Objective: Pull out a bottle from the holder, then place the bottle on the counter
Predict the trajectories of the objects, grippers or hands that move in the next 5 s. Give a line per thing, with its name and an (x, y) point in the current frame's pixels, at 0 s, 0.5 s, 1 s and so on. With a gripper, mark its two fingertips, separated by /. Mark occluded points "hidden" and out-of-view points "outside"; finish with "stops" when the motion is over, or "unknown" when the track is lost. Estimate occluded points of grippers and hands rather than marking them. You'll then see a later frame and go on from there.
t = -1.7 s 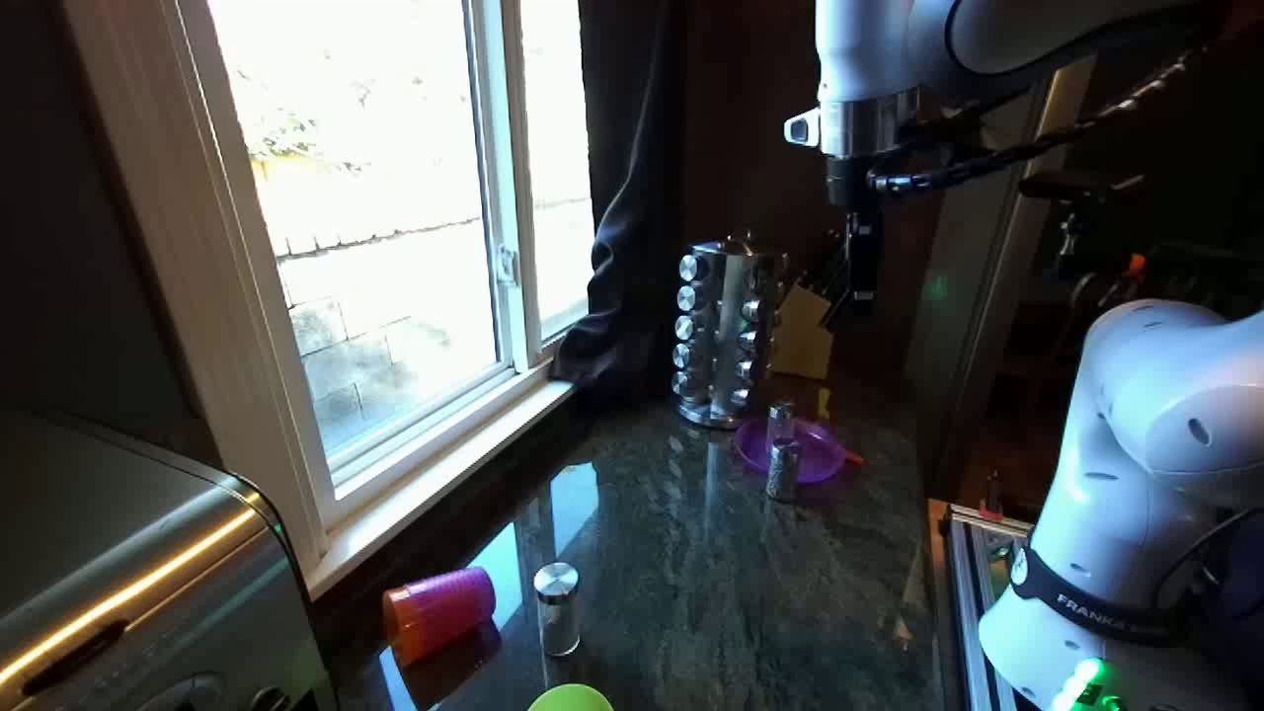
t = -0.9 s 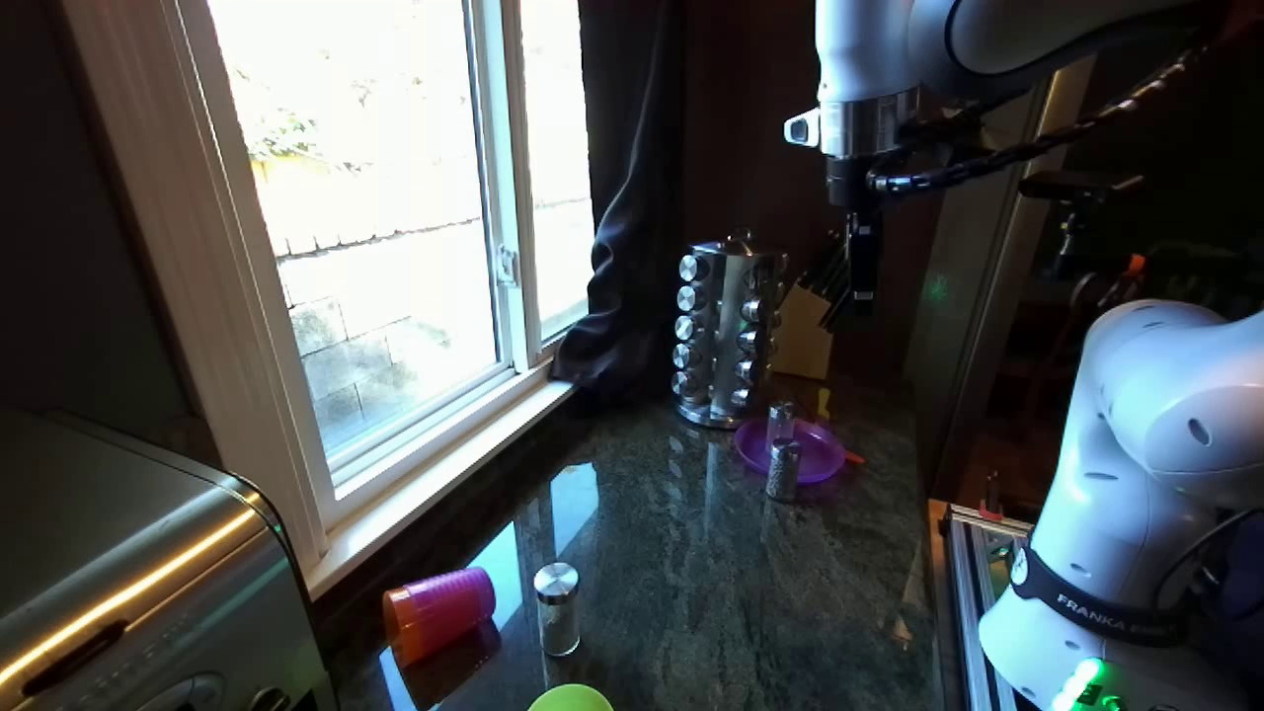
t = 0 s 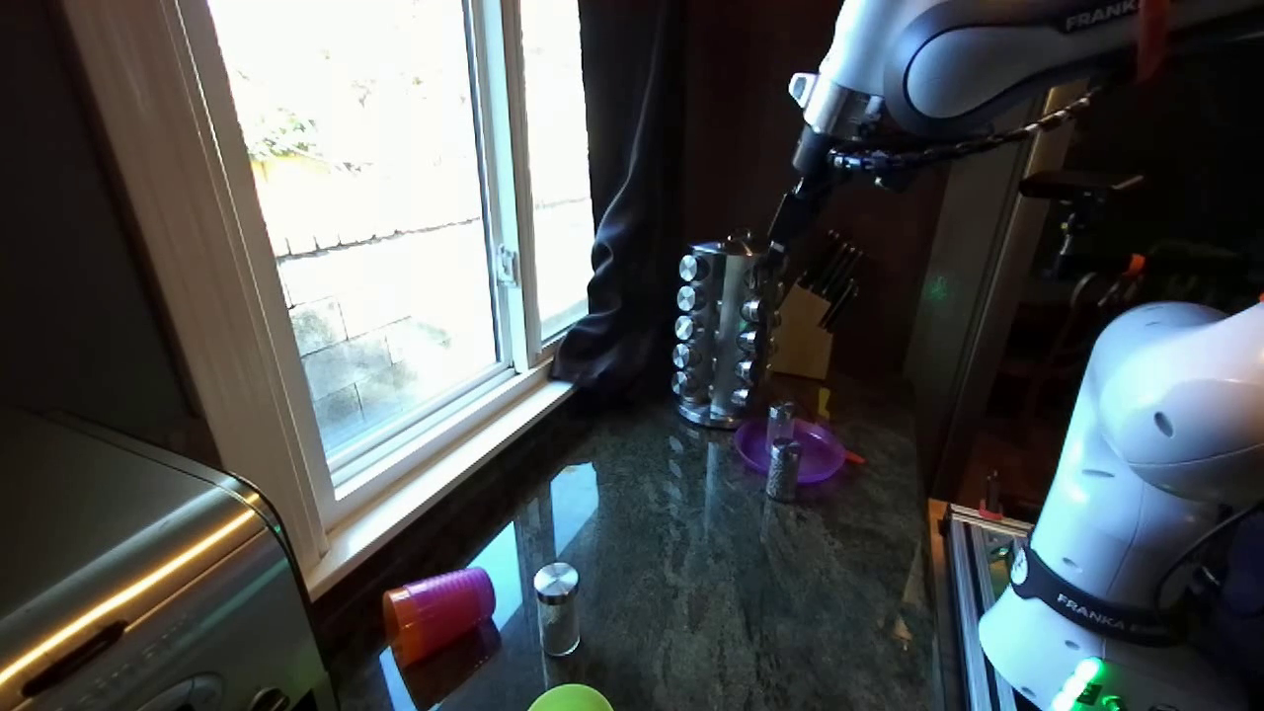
gripper: (796, 237)/(773, 263) (816, 268)/(790, 292) (815, 279)/(789, 302) (811, 293)/(788, 311) (807, 292)/(784, 309) (787, 300)/(762, 313) (774, 300)/(746, 313) (767, 307)/(747, 316) (759, 315)/(744, 322) (761, 315)/(746, 322) (773, 316)/(759, 325)

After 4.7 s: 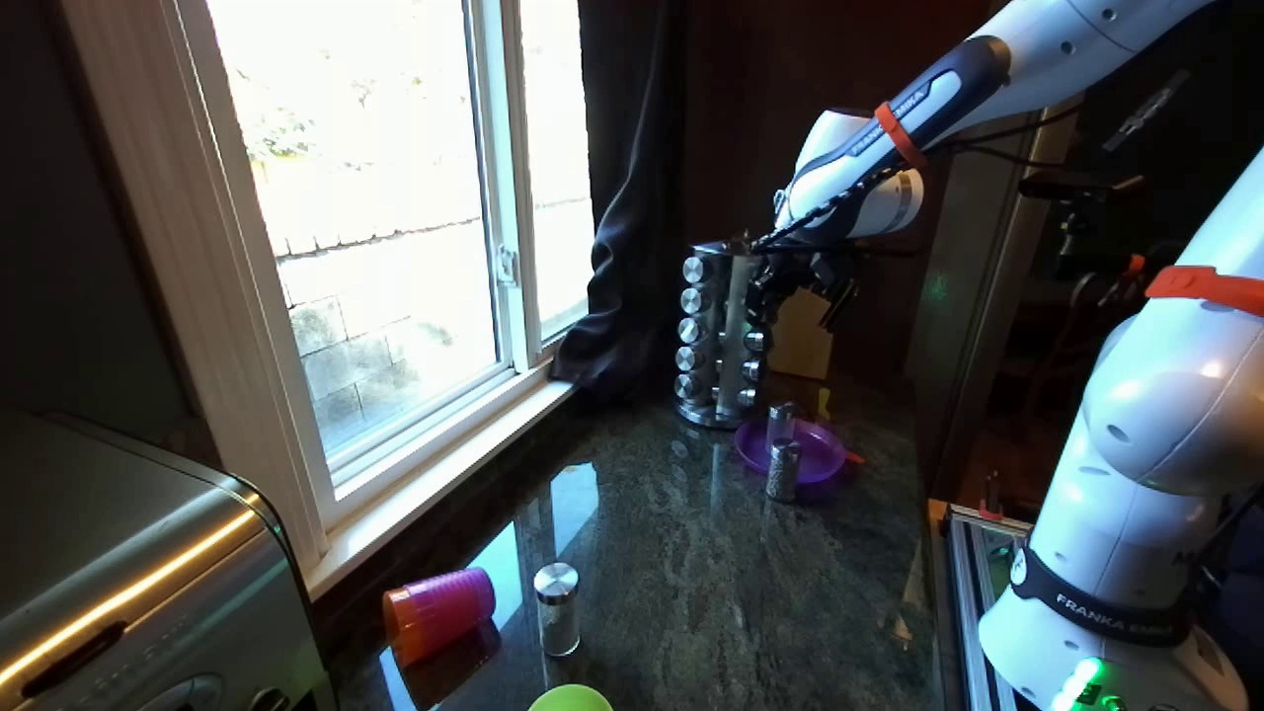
glass spice bottle with silver lid: (749, 312) (752, 313) (755, 314) (761, 314) (768, 315) (775, 316) (796, 327) (818, 342) (840, 356) (855, 369) (857, 409)
gripper: (766, 316)/(752, 324) (774, 317)/(761, 326) (777, 318)/(765, 327) (783, 319)/(771, 328) (790, 318)/(780, 328) (799, 321)/(791, 331) (812, 334)/(805, 342) (826, 334)/(818, 341) (862, 344)/(852, 353) (880, 358)/(870, 367) (904, 397)/(899, 407)

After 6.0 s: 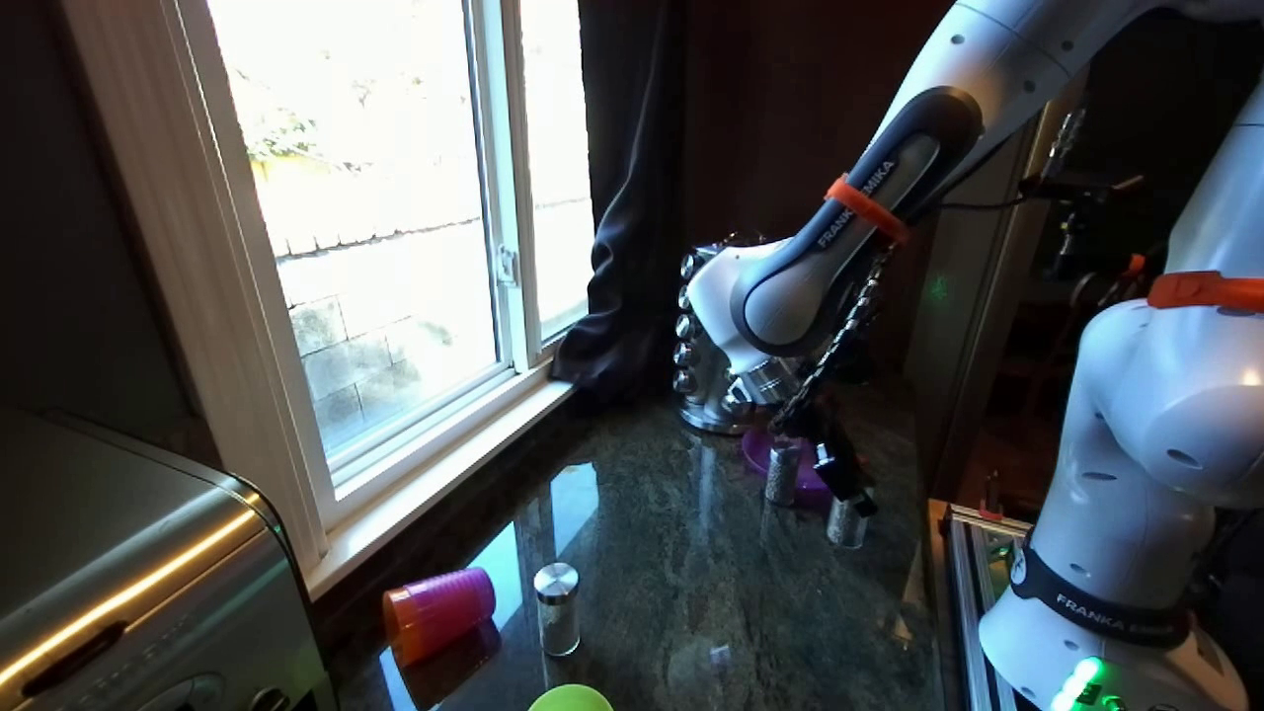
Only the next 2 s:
glass spice bottle with silver lid: (849, 517) (808, 526) (791, 524) stops
gripper: (866, 491)/(870, 511) (824, 505)/(826, 526) (807, 504)/(807, 526) (804, 498)/(804, 528) (785, 483)/(784, 521)

